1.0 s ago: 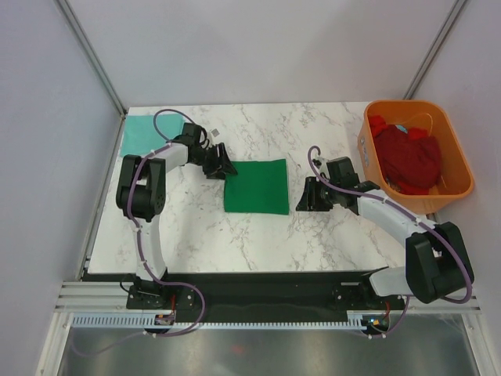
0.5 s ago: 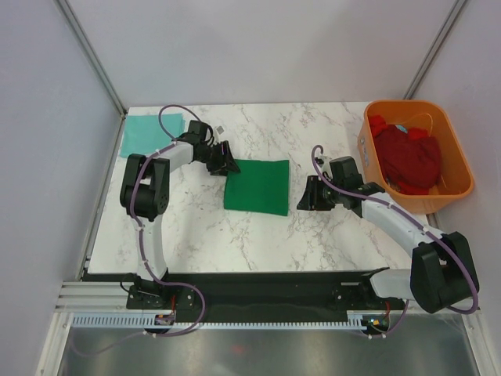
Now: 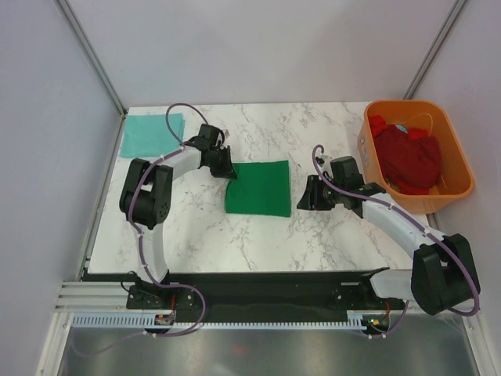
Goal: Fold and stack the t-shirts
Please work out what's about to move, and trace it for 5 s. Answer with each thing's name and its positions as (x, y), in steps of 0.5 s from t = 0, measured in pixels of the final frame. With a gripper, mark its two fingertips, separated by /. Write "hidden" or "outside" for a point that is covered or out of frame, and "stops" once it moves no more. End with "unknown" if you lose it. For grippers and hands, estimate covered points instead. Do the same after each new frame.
folded green t-shirt: (258, 188) (250, 189) (210, 169) (179, 142) (168, 131) (161, 129) (161, 131) (158, 133) (155, 133) stops
robot's left gripper: (236, 177)/(236, 177) (225, 178)/(225, 178) (193, 155)/(193, 155) (166, 122)/(166, 122) (156, 109)/(156, 109) (145, 109)/(145, 109) (144, 106)/(144, 106) (121, 127)/(131, 126) (178, 135)/(188, 134) (214, 176)/(228, 182) (207, 183)/(226, 192)
robot's right gripper: (298, 206)/(305, 206) (298, 206)/(305, 206) (298, 204)/(305, 204) (294, 196)/(302, 196) (294, 195)/(302, 195) (295, 193)/(303, 193) (296, 193)/(304, 193) (297, 195)/(305, 195) (297, 179)/(311, 178) (308, 172)/(330, 171) (312, 181)/(335, 184)

